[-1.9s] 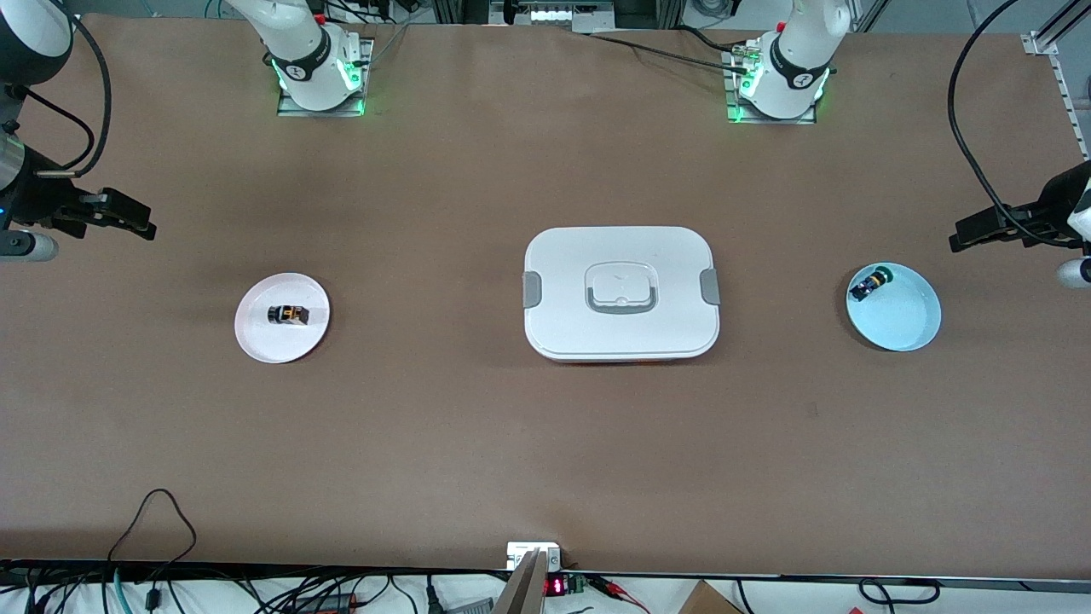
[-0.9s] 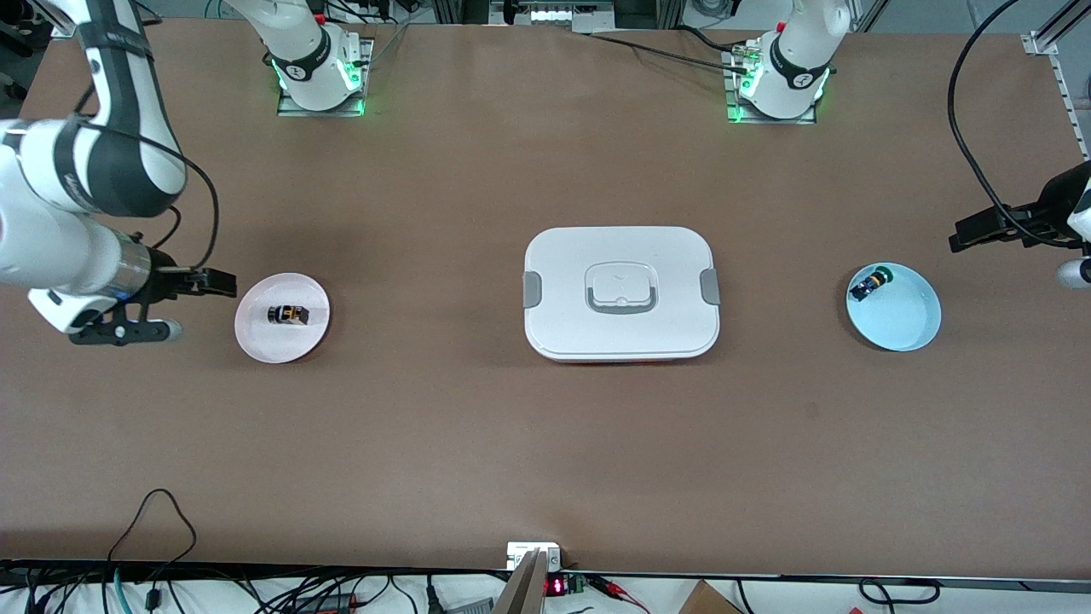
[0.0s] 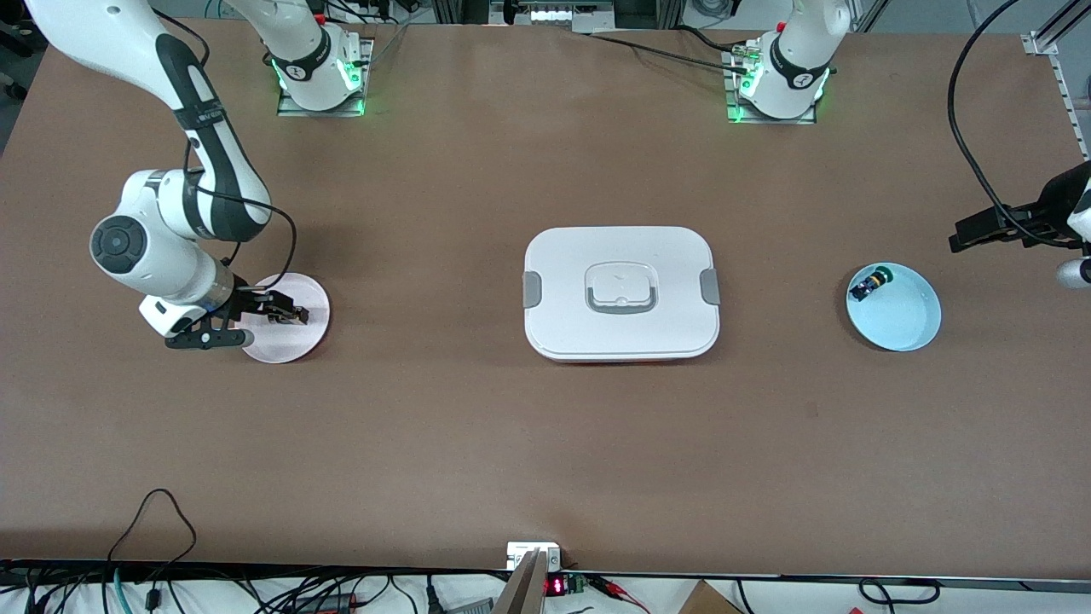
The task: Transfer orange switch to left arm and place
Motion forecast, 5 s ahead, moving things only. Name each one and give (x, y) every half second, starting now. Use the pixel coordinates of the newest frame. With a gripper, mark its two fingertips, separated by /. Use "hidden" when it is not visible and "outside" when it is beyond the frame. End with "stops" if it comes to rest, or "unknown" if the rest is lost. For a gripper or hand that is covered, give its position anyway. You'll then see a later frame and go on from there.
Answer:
orange and black switch: (288, 314) (288, 314) (288, 314) (288, 314) (289, 312) (286, 309) (298, 306) (361, 291) (446, 264) (532, 238) (565, 236)
robot's left gripper: (954, 245)/(1021, 241) (954, 245)/(1021, 241) (954, 246)/(1020, 241) (954, 246)/(1020, 241) (954, 246)/(1020, 241) (954, 246)/(1020, 241) (954, 246)/(1020, 241) (953, 246)/(1020, 241) (947, 245)/(1012, 241) (847, 241)/(872, 240) (741, 262)/(735, 249)
robot's right gripper: (240, 317)/(286, 315) (264, 318)/(308, 317) (266, 320)/(310, 318) (269, 320)/(310, 319) (275, 321)/(307, 317) (268, 321)/(301, 313) (256, 337)/(294, 319) (352, 311)/(387, 278) (439, 289)/(466, 244) (534, 266)/(552, 215) (577, 265)/(590, 209)

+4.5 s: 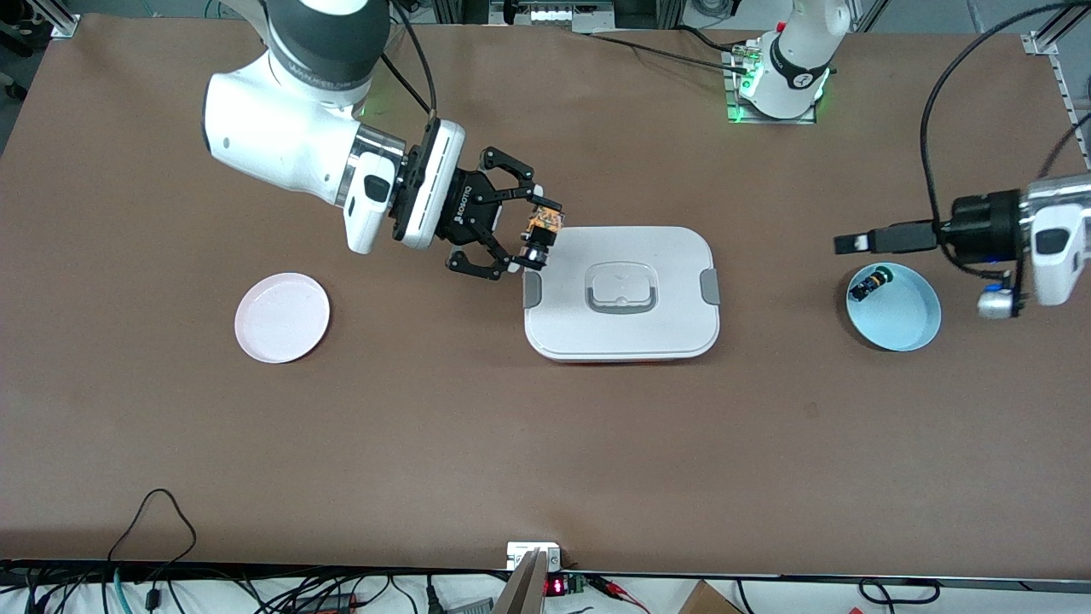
orange and black switch: (540, 235) (568, 236) (595, 238) (623, 239) (630, 241) (636, 244) (715, 262) (800, 281) (872, 295) (915, 304) (912, 305)
robot's left gripper: (836, 245)/(856, 243) (727, 260)/(721, 248) (634, 232)/(635, 226) (612, 222)/(616, 219) (604, 222)/(606, 222) (615, 229)/(617, 229) (684, 247)/(688, 247) (779, 271)/(791, 270) (875, 283)/(892, 283) (910, 299)/(929, 299) (899, 300)/(917, 301)
robot's right gripper: (538, 266)/(555, 213) (584, 264)/(596, 208) (629, 260)/(637, 203) (628, 261)/(637, 204) (629, 262)/(637, 204) (623, 269)/(636, 195) (546, 305)/(554, 227) (408, 322)/(404, 250) (391, 297)/(385, 234) (342, 292)/(360, 253) (261, 294)/(304, 270)

